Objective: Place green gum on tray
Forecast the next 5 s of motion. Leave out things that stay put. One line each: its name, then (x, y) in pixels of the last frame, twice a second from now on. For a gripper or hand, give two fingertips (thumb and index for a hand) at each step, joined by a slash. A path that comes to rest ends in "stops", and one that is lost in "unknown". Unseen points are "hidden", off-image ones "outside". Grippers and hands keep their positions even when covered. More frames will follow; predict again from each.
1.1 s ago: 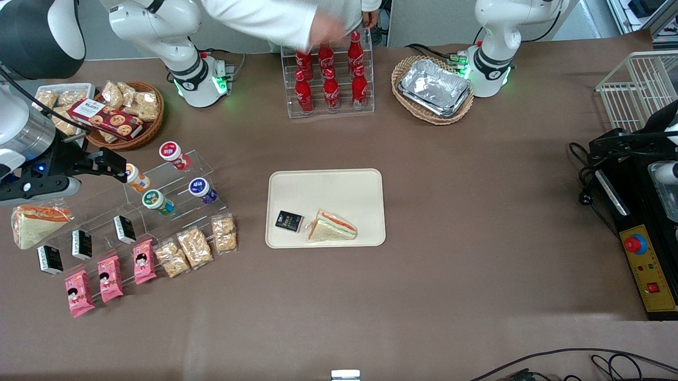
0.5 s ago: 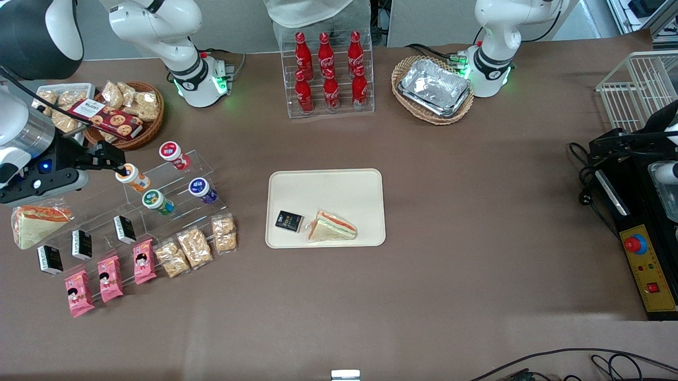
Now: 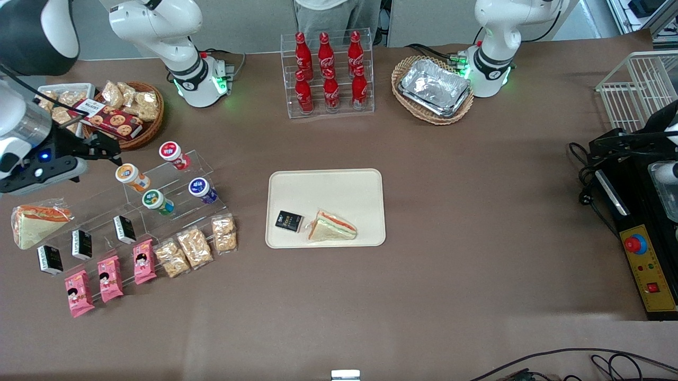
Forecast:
gripper: (81, 179)/(120, 163) (110, 186)/(143, 174) (126, 197)/(158, 184) (127, 212)/(157, 199) (136, 211)/(165, 198) (131, 209)/(161, 196) (109, 202)/(141, 188) (125, 206)/(155, 193) (139, 206)/(168, 193) (143, 205)/(169, 193) (149, 205)/(166, 197)

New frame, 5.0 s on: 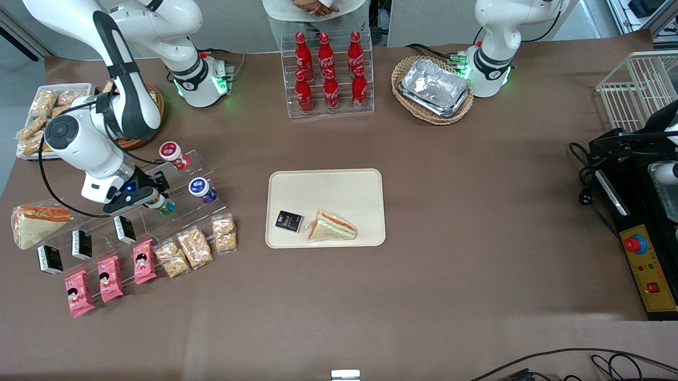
green gum bottle: (160, 202) (142, 202) (150, 180) (213, 164) (265, 170) (283, 176) (289, 179) stops
human hand on the left: (321, 4)/(329, 12) outside outside (336, 2)/(341, 8) (329, 4)/(335, 12) (333, 4)/(339, 13) stops
human hand on the right: (315, 5)/(310, 13) outside outside (329, 2)/(325, 8) (322, 4)/(318, 11) (327, 4)/(322, 12) (329, 6)/(325, 13) stops
gripper: (149, 205)/(166, 197) (127, 204)/(147, 194) (131, 177)/(155, 169) (196, 155)/(219, 153) (255, 162)/(274, 163) (272, 170)/(288, 173) (283, 175)/(298, 178) (276, 174)/(301, 180) (275, 173)/(301, 178) (252, 137)/(287, 138) (201, 141)/(241, 137)

